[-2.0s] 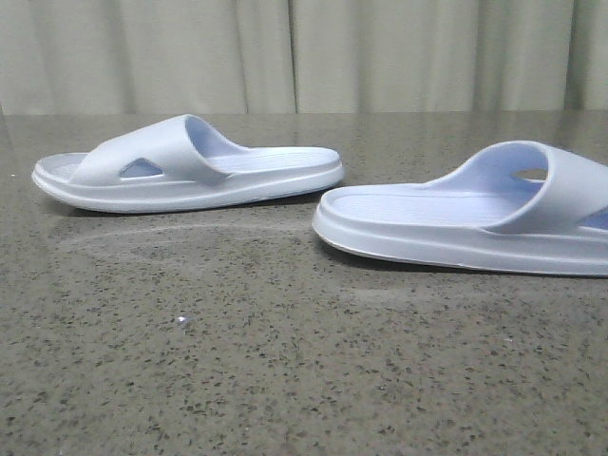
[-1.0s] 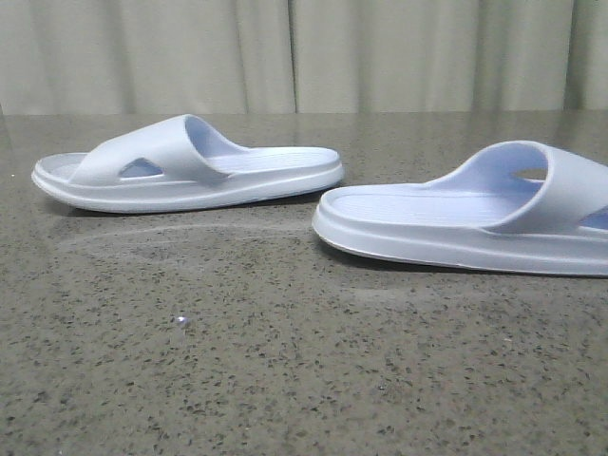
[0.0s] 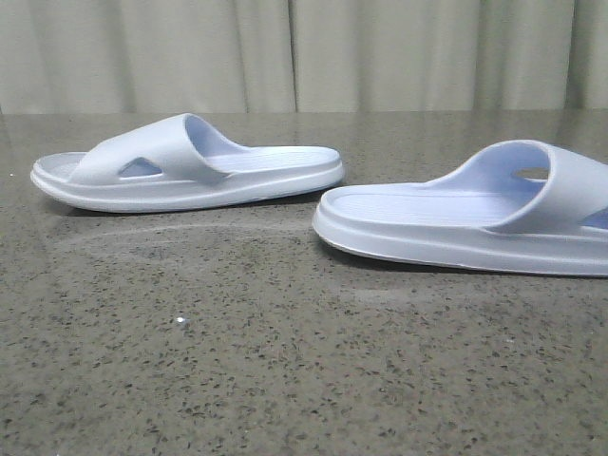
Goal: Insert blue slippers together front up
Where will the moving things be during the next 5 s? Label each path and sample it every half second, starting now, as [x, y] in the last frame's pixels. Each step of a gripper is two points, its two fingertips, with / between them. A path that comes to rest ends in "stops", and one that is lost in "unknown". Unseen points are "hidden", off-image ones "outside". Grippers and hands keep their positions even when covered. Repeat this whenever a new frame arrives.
light blue slipper: [485, 216] [485, 216] [485, 216] [485, 216] [485, 216] [483, 215] [479, 215] [473, 215] stops
left gripper: outside outside outside outside outside outside outside outside outside [49, 135]/[23, 165] [61, 143]/[36, 169]

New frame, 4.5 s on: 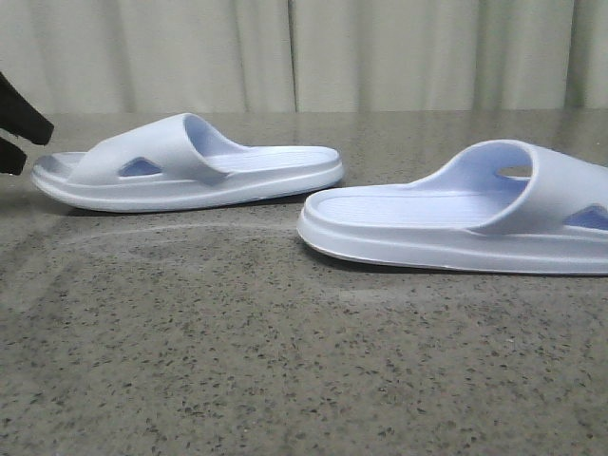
light blue slipper: [187, 171] [190, 168] [192, 166] [185, 152] [141, 95] [152, 72] [202, 44] [227, 44] [226, 45] [229, 34] [221, 44]
light blue slipper: [472, 215] [472, 214] [472, 213] [473, 187] [478, 65] [421, 11] [409, 11] [381, 22] [349, 23] [353, 16] [352, 29]
left gripper: [49, 135]/[23, 165] [61, 143]/[36, 169] [73, 151]/[49, 172] [72, 143]/[50, 160] [17, 67]/[3, 87] [29, 49]/[12, 70] [81, 21]/[60, 43] [118, 8]/[95, 30] [126, 10]/[102, 32] [124, 6]/[101, 27] [113, 10]/[89, 31]
right gripper: outside outside outside outside outside outside outside [473, 20]/[496, 36] [451, 7]/[475, 18] [455, 0]/[477, 9] outside

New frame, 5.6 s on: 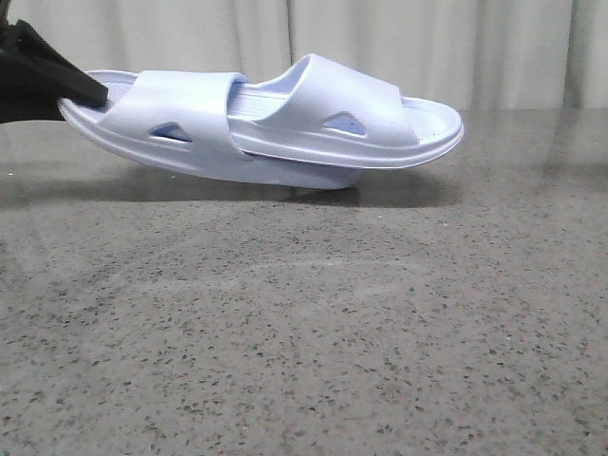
light blue slipper: [208, 131] [199, 154] [204, 163] stops
light blue slipper: [333, 119] [316, 124] [308, 114] [313, 119] [315, 121] stops
left gripper: [105, 98]/[80, 117] [98, 134]/[72, 155] [97, 34]/[72, 72] outside outside outside outside outside outside outside outside

